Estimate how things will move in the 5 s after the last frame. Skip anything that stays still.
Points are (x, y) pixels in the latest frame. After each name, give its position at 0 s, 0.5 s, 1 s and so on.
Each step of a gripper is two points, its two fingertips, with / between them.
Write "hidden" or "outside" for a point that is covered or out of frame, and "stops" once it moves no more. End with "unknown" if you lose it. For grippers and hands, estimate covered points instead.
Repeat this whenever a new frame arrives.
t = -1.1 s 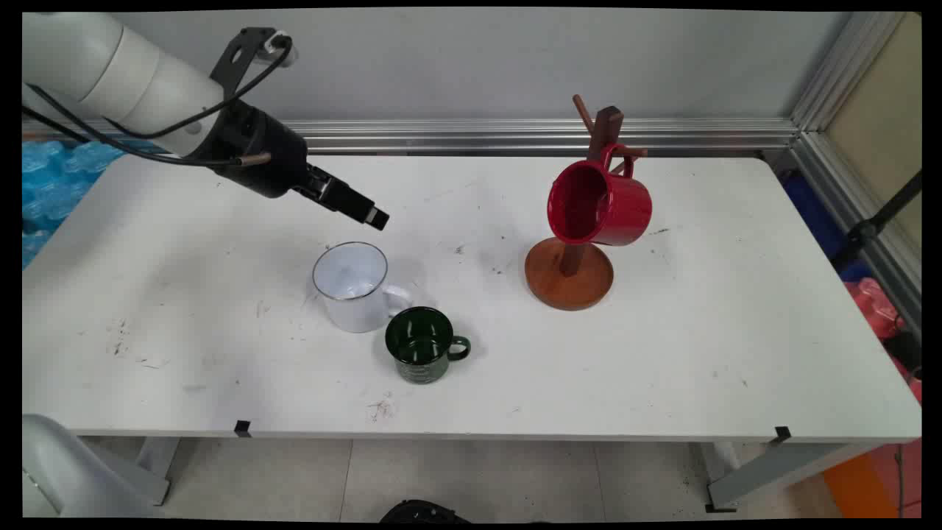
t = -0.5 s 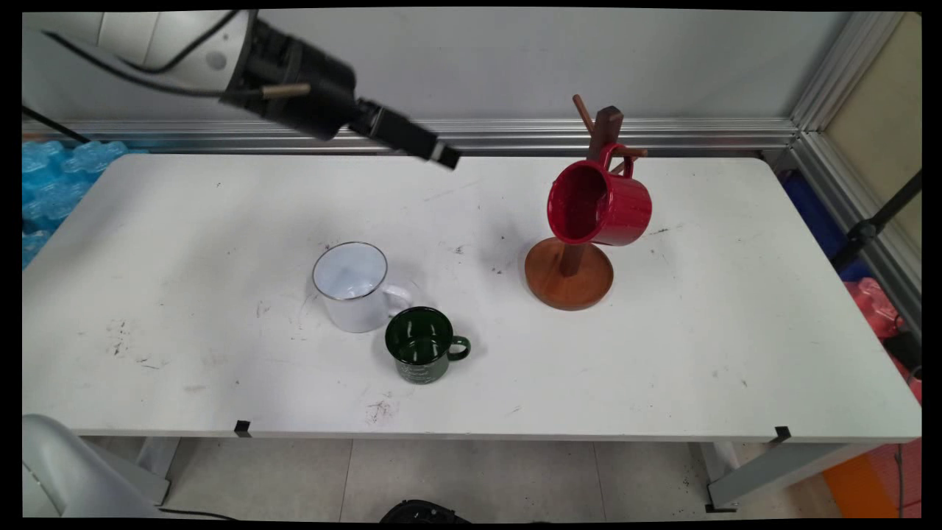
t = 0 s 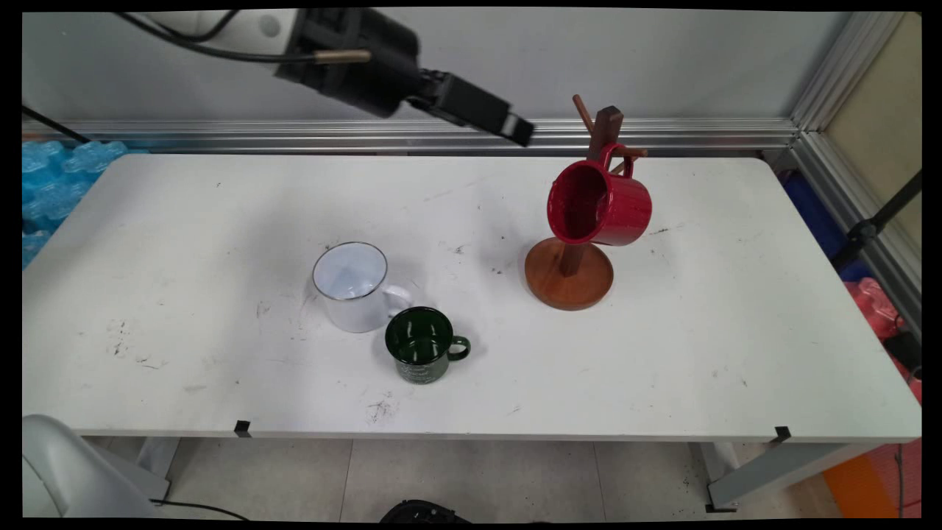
red mug: (601, 200) (601, 200) (601, 200) (601, 200) (601, 200) (601, 200) (601, 200) (601, 200) (600, 199) (601, 192) (617, 177)
robot gripper: (528, 134)/(499, 134) (600, 157)/(560, 153) (629, 203)/(581, 191) (645, 225)/(591, 208) (653, 233)/(598, 212) (665, 231)/(607, 211) (656, 228)/(617, 214) (645, 223)/(625, 215) (636, 217)/(628, 215) (636, 210)/(629, 207) (653, 193)/(646, 190)

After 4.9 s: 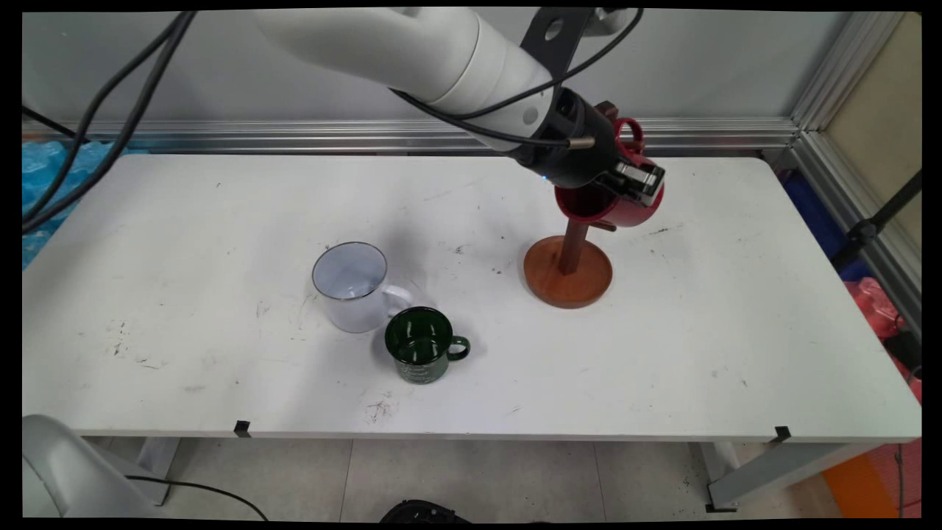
red mug: (611, 180) (634, 171) (651, 162) (625, 154) (571, 153) (493, 158) (424, 162) (413, 164) (400, 188) (406, 213) (415, 233)
robot gripper: (646, 196)/(639, 193) (673, 186)/(665, 183) (692, 176)/(683, 173) (662, 171)/(653, 169) (603, 174)/(595, 171) (519, 182)/(512, 179) (445, 190)/(439, 185) (436, 187)/(431, 182) (425, 206)/(419, 202) (429, 231)/(423, 227) (436, 252)/(430, 247)

